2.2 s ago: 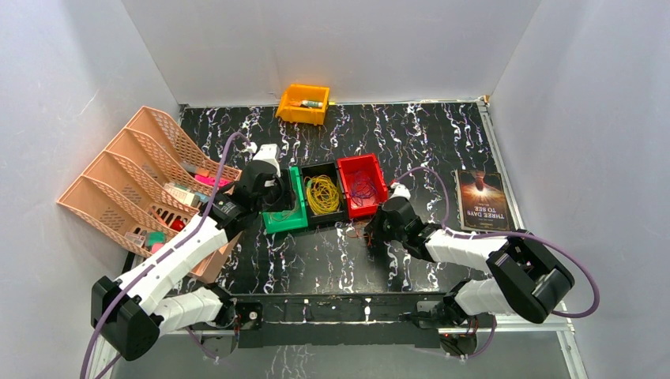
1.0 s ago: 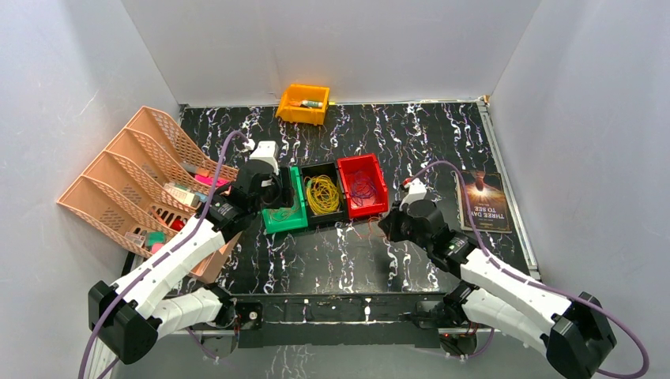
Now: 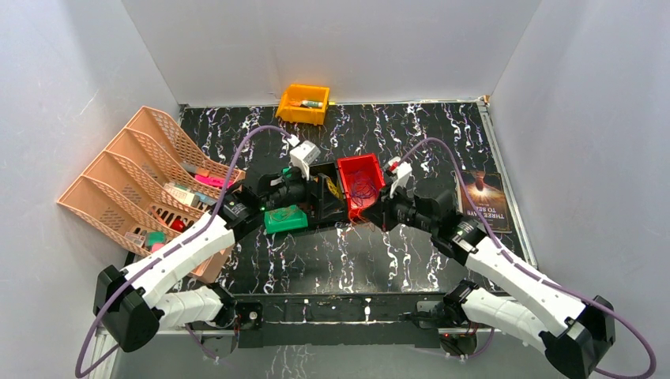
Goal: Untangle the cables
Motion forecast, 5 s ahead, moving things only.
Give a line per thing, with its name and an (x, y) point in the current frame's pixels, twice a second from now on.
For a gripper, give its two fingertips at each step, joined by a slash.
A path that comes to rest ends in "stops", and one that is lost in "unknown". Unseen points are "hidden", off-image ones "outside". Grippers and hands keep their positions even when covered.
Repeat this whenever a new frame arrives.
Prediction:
thin orange cable: (356, 222) (353, 222) (351, 222) (349, 222) (349, 221) (348, 220) (348, 219) (349, 216) (351, 212) (344, 211) (325, 210)
robot's left gripper: (330, 193)/(344, 203) (342, 200)/(352, 211) (342, 211)/(349, 218) (345, 213)/(346, 214) (343, 210)/(345, 212) (341, 208)/(348, 214) (344, 209)/(348, 213) (345, 209)/(345, 210) (345, 206)/(345, 207) (341, 210)/(342, 211) (333, 204)/(334, 205)
robot's right gripper: (361, 212)/(361, 212) (353, 217)/(353, 217) (352, 212)/(352, 212) (351, 213)/(351, 213) (354, 209)/(354, 209) (353, 210)/(353, 210) (350, 213)/(350, 213) (350, 214)/(353, 211) (362, 205)/(369, 203) (376, 194)/(383, 193) (390, 196)/(398, 195)

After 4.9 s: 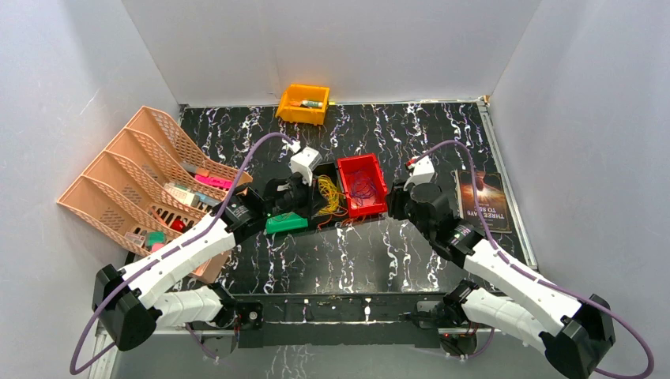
thin orange cable: (329, 213) (302, 191) (285, 185) (283, 194) (282, 196) stops
robot's left gripper: (327, 201)/(329, 202) (301, 182)/(302, 183) (279, 173)/(280, 173) (270, 180)/(272, 180) (274, 185)/(275, 185) (270, 186)/(272, 186) (273, 186)/(274, 186) (273, 184)/(278, 185) (268, 173)/(281, 174) (262, 176)/(282, 177) (246, 191)/(276, 189)
robot's right gripper: (386, 196)/(394, 195) (375, 204)/(383, 201) (377, 205)/(385, 202) (377, 205)/(385, 202) (376, 206)/(384, 203) (376, 208)/(384, 205) (376, 209)/(385, 206) (376, 209)/(384, 207) (376, 209)/(384, 207) (392, 195)/(405, 192) (411, 190)/(440, 189)

